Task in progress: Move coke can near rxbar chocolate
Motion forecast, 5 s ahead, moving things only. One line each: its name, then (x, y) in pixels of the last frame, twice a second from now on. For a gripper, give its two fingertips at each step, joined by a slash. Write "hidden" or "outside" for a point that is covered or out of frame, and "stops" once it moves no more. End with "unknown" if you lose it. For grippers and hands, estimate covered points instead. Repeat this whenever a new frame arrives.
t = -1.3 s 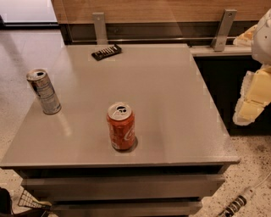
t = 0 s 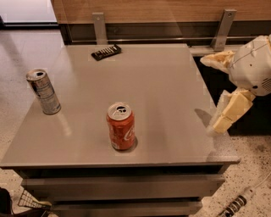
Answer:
red coke can: (122, 126) (122, 126) (122, 126) (122, 126) (122, 126) (122, 126) (121, 125) (119, 123) (118, 123) (117, 123) (120, 111)
robot gripper: (201, 60)/(210, 133) (179, 73)/(183, 140) (164, 83)/(166, 146) (152, 89)/(151, 152) (138, 90)/(135, 156) (126, 89)/(121, 158) (117, 95)/(113, 147) (109, 103)/(107, 134) (108, 104)/(106, 132) (108, 105)/(105, 133) (112, 92)/(108, 120)

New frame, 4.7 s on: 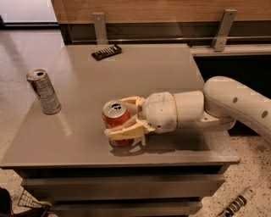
red coke can: (117, 123) (124, 101) (134, 72) (143, 49) (149, 39) (149, 37) (142, 40) (134, 43) (131, 44) stops
robot gripper: (108, 105)/(105, 133) (115, 83)/(112, 108) (125, 53)/(123, 75) (136, 34)/(132, 51) (143, 26)/(138, 40) (144, 26)/(138, 38) (137, 29)/(131, 40) (129, 32)/(124, 43) (126, 33)/(121, 44) (125, 33)/(119, 44) (124, 33)/(118, 45)

